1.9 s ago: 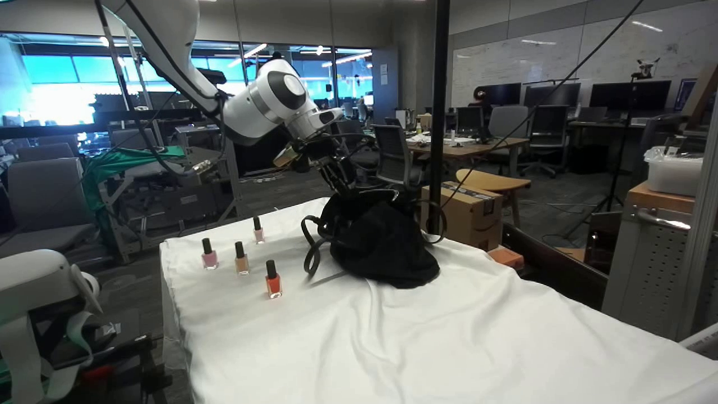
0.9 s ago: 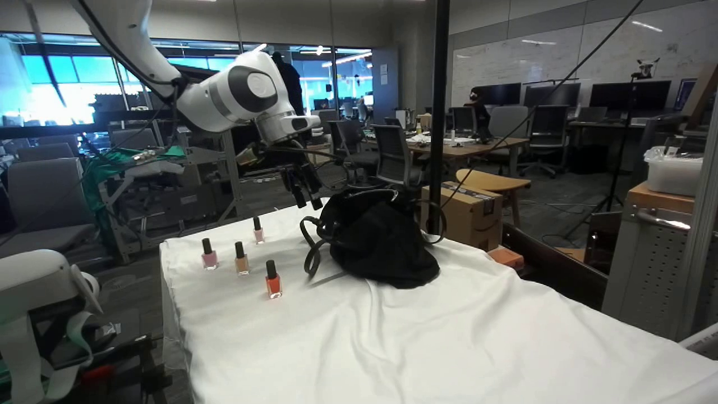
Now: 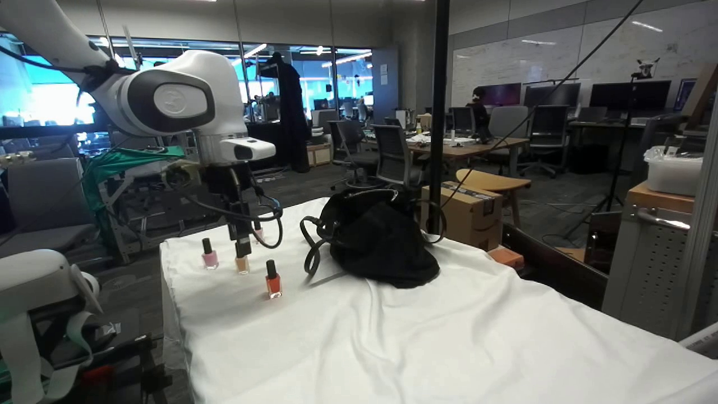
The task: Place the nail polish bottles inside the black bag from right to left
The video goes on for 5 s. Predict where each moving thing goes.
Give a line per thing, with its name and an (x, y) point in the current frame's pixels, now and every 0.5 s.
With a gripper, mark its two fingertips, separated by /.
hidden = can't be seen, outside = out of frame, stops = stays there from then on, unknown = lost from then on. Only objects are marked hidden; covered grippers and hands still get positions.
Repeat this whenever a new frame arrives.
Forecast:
gripper: (247, 252)/(237, 239) (241, 275)/(228, 257) (242, 280)/(227, 262) (262, 281)/(244, 265) (281, 285)/(261, 271) (294, 293)/(273, 278) (300, 303)/(280, 286) (303, 298)/(283, 282) (300, 289)/(281, 274) (287, 291)/(270, 277) (287, 293)/(269, 278)

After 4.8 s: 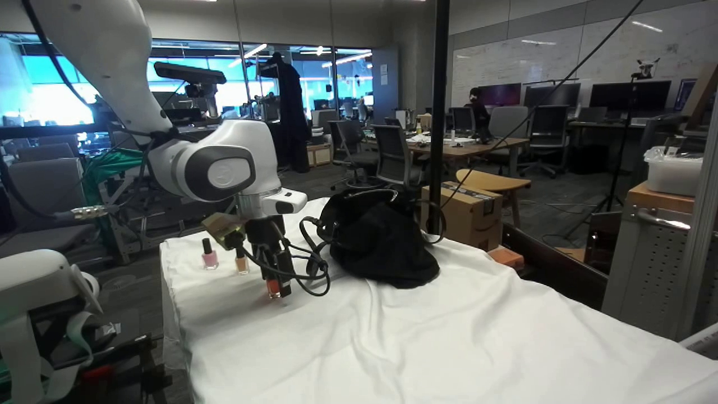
red-orange nail polish bottle: (273, 279) (273, 279) (273, 279) (270, 277) (255, 264) (264, 221) (301, 192) (333, 186) hidden hidden hidden
gripper: (286, 293)/(269, 278) (287, 293)/(269, 278) (284, 294)/(274, 285) (282, 294)/(274, 287) (264, 277)/(257, 272) (272, 234)/(264, 231) (315, 200)/(306, 199) (354, 197)/(345, 197) (379, 201)/(370, 201) (393, 200)/(377, 201) (387, 197)/(367, 199)

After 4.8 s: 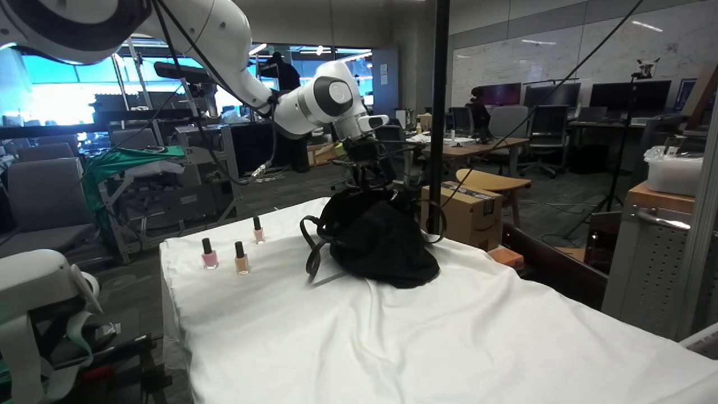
gripper: (392, 198)/(372, 200) (370, 195)/(351, 197) (322, 194)/(308, 195) (268, 209)/(260, 206) (238, 233)/(233, 224) (236, 240)/(231, 227) (240, 253)/(235, 238) (252, 263)/(245, 247) (258, 269)/(251, 254) (256, 275)/(249, 260) (257, 275)/(249, 260)

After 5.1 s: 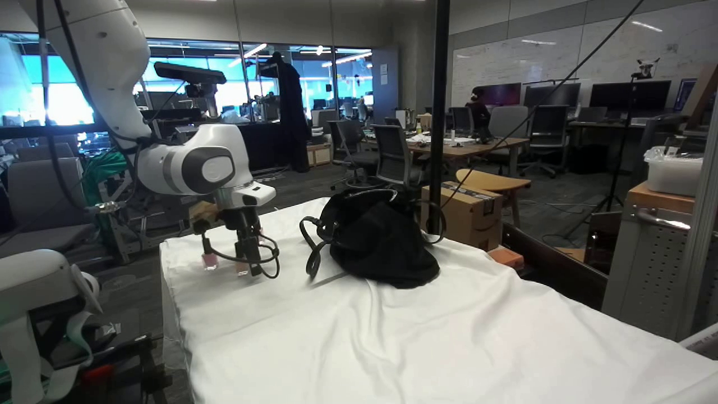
tan nail polish bottle: (241, 258) (241, 258) (241, 258) (241, 258) (241, 258) (241, 258) (240, 258) (241, 257) (259, 236) (300, 207) (341, 196)
gripper: (257, 273)/(250, 258) (252, 265)/(245, 253) (248, 264)/(242, 253) (245, 271)/(239, 258) (248, 271)/(241, 257) (246, 271)/(239, 257) (245, 271)/(241, 264) (244, 270)/(240, 264) (260, 251)/(257, 246) (305, 217)/(301, 214) (349, 201)/(344, 199)

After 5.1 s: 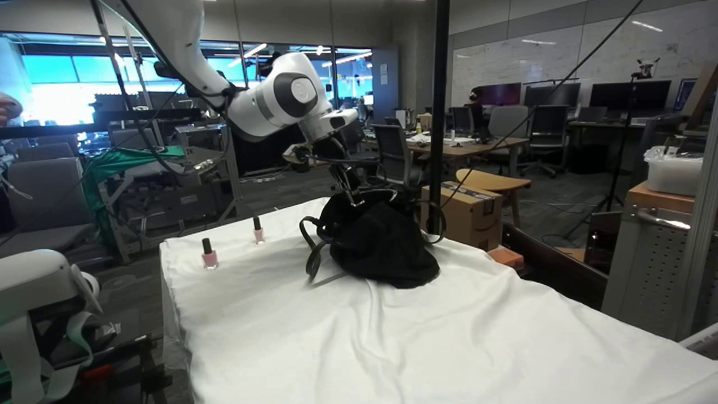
gripper: (359, 202)/(353, 199) (389, 207)/(380, 205) (396, 206)/(380, 203) (371, 206)/(357, 203) (316, 209)/(308, 205) (257, 221)/(255, 215) (219, 240)/(217, 231) (209, 246)/(206, 234) (218, 257)/(215, 243) (229, 268)/(226, 252) (227, 276)/(225, 258)

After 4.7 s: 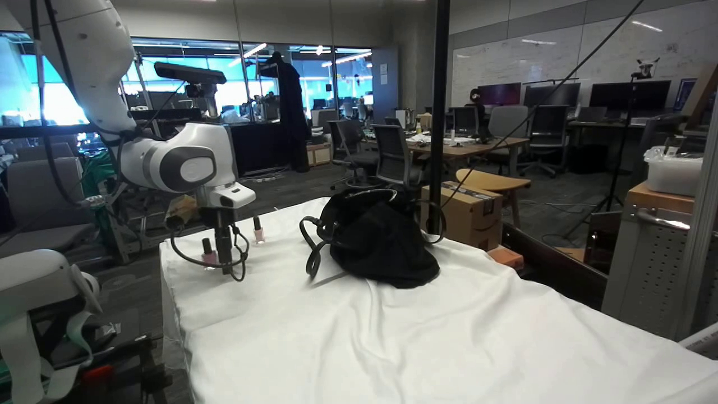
mauve pink nail polish bottle: (209, 255) (209, 255) (209, 255) (209, 255) (209, 255) (209, 255) (209, 255) (209, 255) (213, 255) (238, 240) (284, 213)
gripper: (229, 271)/(227, 255) (227, 275)/(225, 257) (226, 273)/(223, 255) (218, 267)/(215, 250) (211, 266)/(208, 250) (209, 268)/(206, 251) (210, 268)/(208, 253) (211, 267)/(210, 260) (214, 267)/(213, 260) (238, 254)/(236, 248) (287, 224)/(284, 220)

